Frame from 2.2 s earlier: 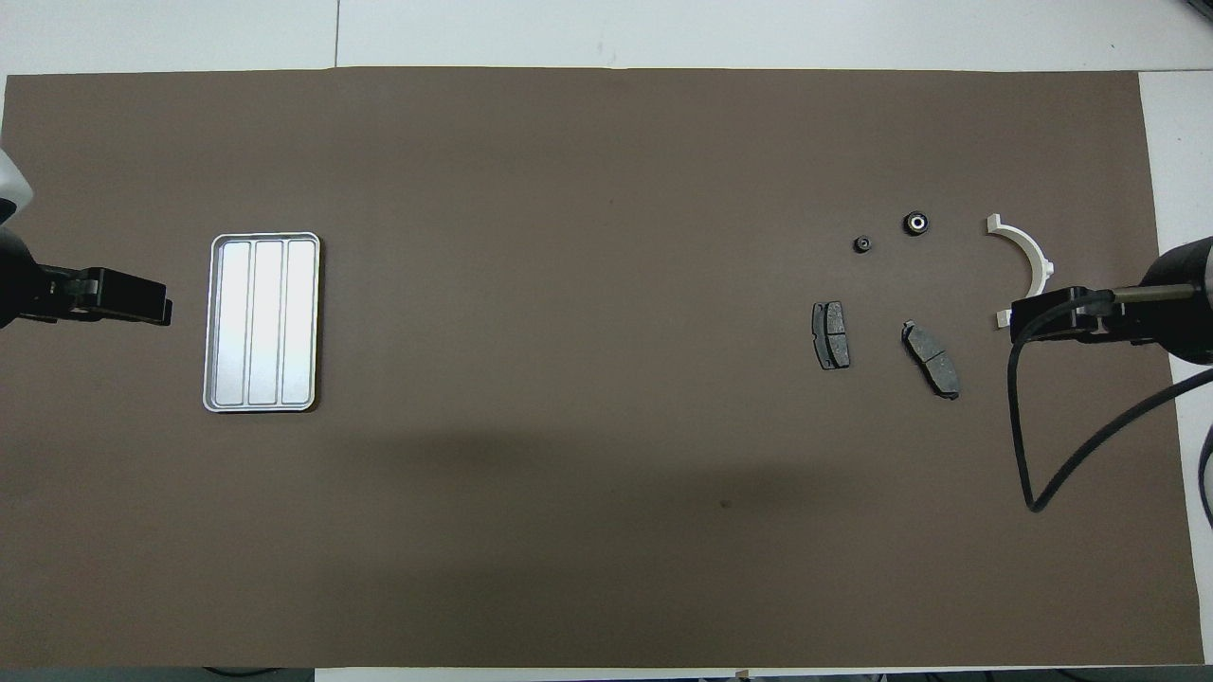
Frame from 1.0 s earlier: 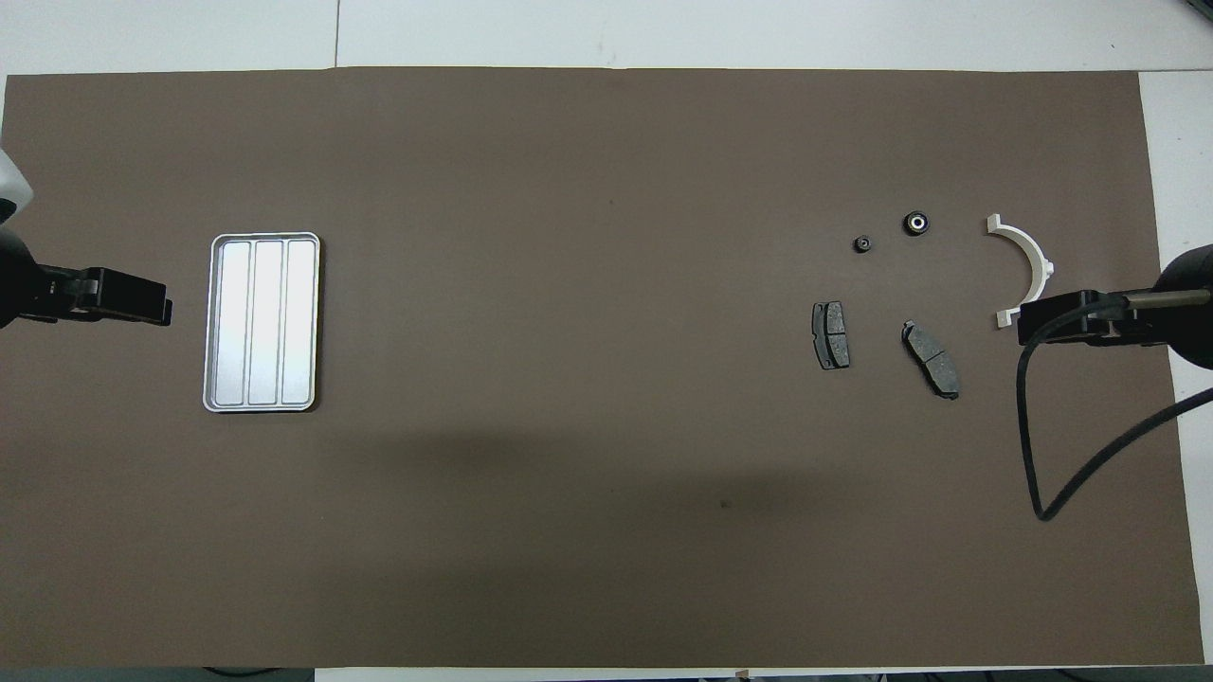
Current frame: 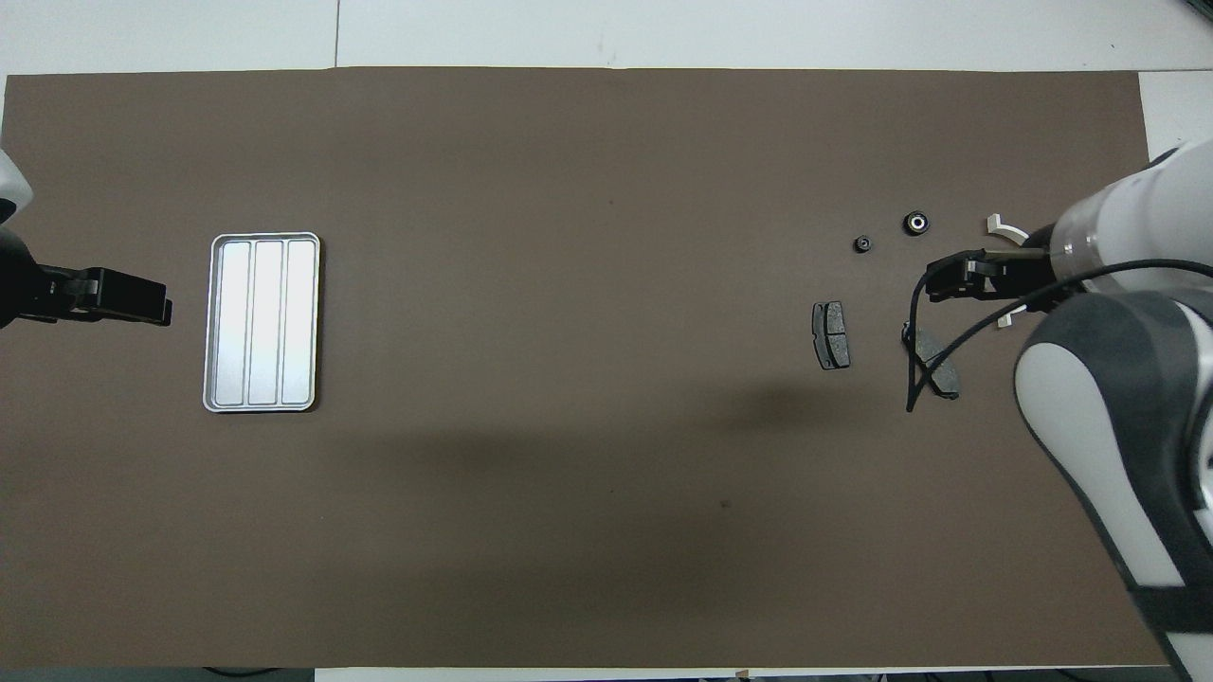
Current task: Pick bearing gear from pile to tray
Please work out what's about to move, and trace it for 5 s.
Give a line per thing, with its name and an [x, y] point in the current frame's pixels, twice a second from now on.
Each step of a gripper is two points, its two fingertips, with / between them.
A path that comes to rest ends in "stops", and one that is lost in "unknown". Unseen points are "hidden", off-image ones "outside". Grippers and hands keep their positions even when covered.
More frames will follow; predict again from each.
robot's left gripper: [158, 311]/[49, 309] [158, 311]/[49, 309] [158, 311]/[49, 309] [158, 311]/[49, 309] [158, 311]/[49, 309] [167, 312]/[59, 309] [169, 304]/[60, 310] [161, 285]/[50, 294] [160, 273]/[51, 283] [182, 288]/[79, 298] [206, 295]/[109, 304]
robot's right gripper: [1023, 300]/[934, 291] [926, 270]/[858, 254] [899, 250]/[836, 231] [885, 244]/[835, 230] [877, 242]/[843, 232] [870, 240]/[855, 236] [905, 235]/[888, 232] [807, 270]/[786, 264] [603, 351]/[587, 339] [575, 372]/[561, 361] [562, 369]/[550, 359]

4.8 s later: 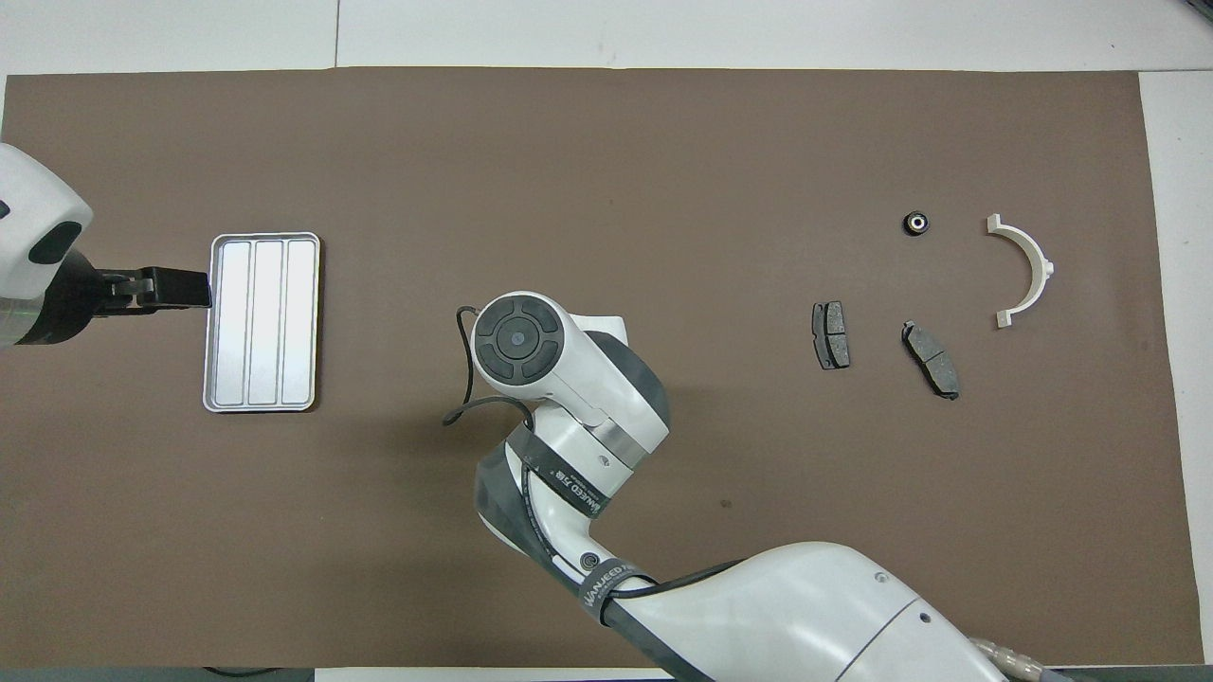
robot's left gripper: [199, 294]/[101, 303] [213, 298]/[118, 307] [220, 296]/[125, 305] [441, 274]/[346, 292] [587, 277]/[516, 296] [570, 326]/[504, 344] [574, 350]/[510, 367] [582, 361]/[518, 376] [580, 365]/[523, 379] [557, 356]/[541, 360] [320, 260]/[297, 260]
robot's right gripper: [561, 373]/[549, 363] [562, 369]/[550, 359] [604, 365]/[560, 328] [851, 254]/[775, 227] [989, 235]/[915, 218] [959, 240]/[895, 223] [944, 239]/[888, 224] [926, 231]/[902, 224] [926, 240]/[903, 234] [955, 239]/[927, 234] [919, 282]/[885, 275]

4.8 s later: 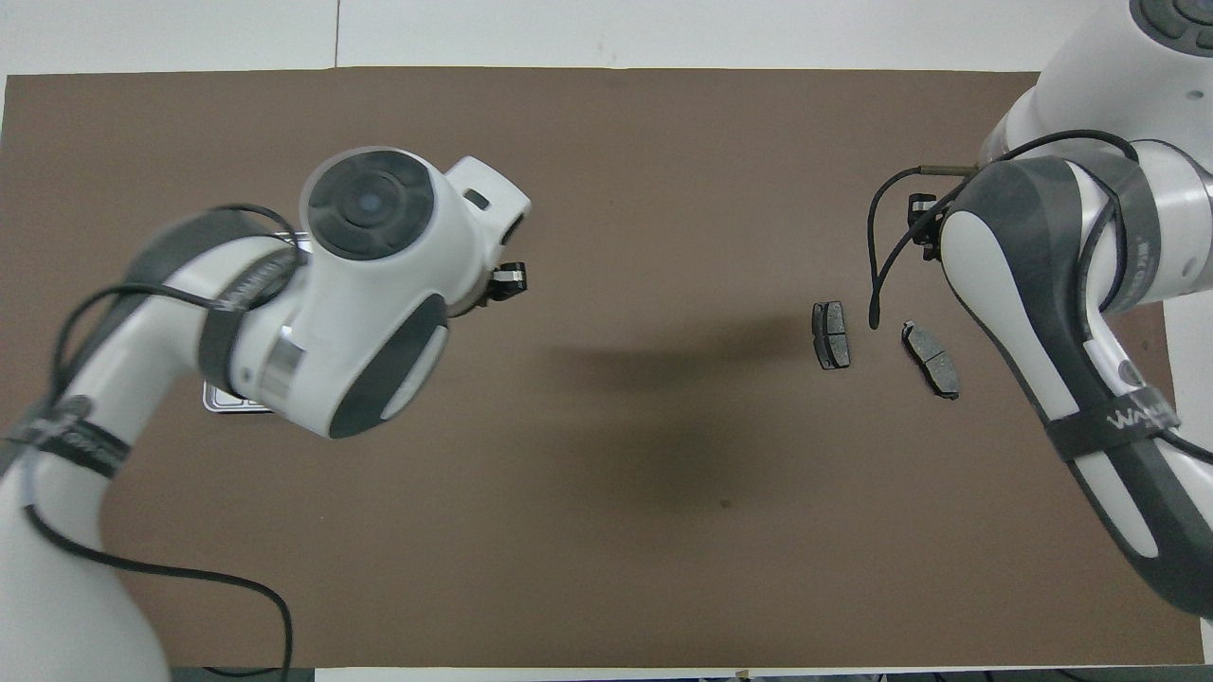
robot's left gripper: [468, 291]/[447, 294] [155, 264]/[133, 262] [220, 321]/[202, 319] [245, 347]/[228, 346] [265, 354]/[249, 353] [261, 328]/[207, 325] [459, 270]/[374, 290] [599, 313]/[528, 334] [602, 320]/[545, 338] [596, 339]/[540, 356] [582, 341]/[560, 348]
robot's right gripper: [960, 257]/[928, 254] [756, 338]/[726, 322] [607, 368]/[586, 350] [578, 363]/[560, 347] [580, 357]/[563, 340] [614, 335]/[571, 288] [767, 246]/[705, 199] [963, 216]/[883, 209] [1088, 223]/[990, 221] [1159, 309]/[1040, 308] [1139, 331]/[1024, 326]

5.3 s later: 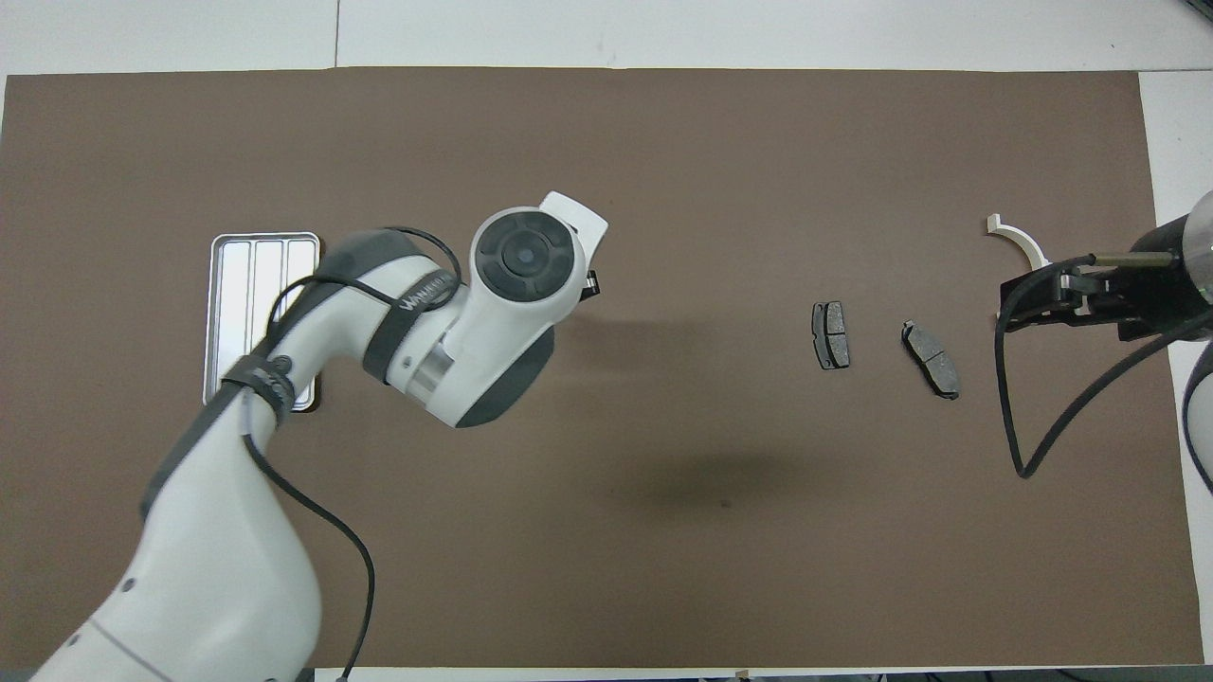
robot's left gripper: [547, 296]/[522, 303] [164, 233]/[129, 233] [212, 246]/[185, 244] [246, 269]/[221, 267] [264, 290]/[241, 288] [267, 293]/[244, 292] [252, 258]/[184, 254] [87, 124]/outside [97, 317]/outside [137, 306]/[23, 311] [160, 310]/[50, 313]

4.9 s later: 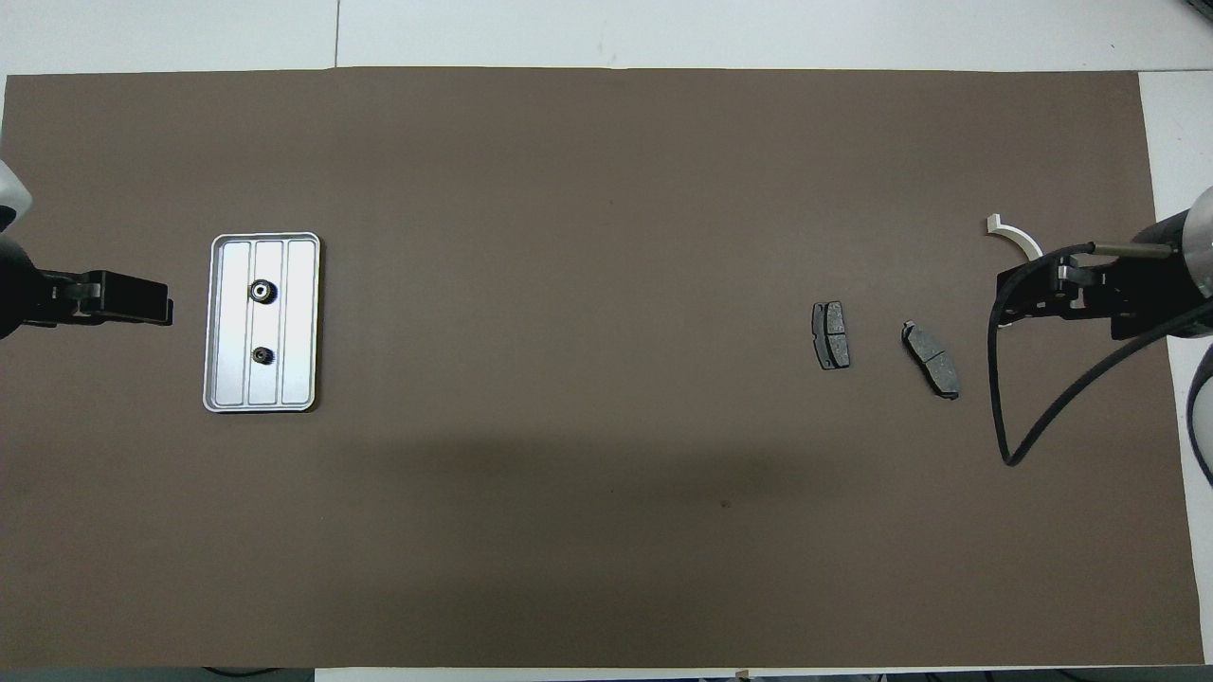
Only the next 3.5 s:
robot's left gripper: [159, 310]/[48, 313] [215, 304]/[108, 300] [208, 296]/[100, 293] [173, 291]/[66, 294] [156, 290]/[50, 295] [152, 297]/[45, 303] [158, 311]/[52, 315] [161, 317]/[55, 322]

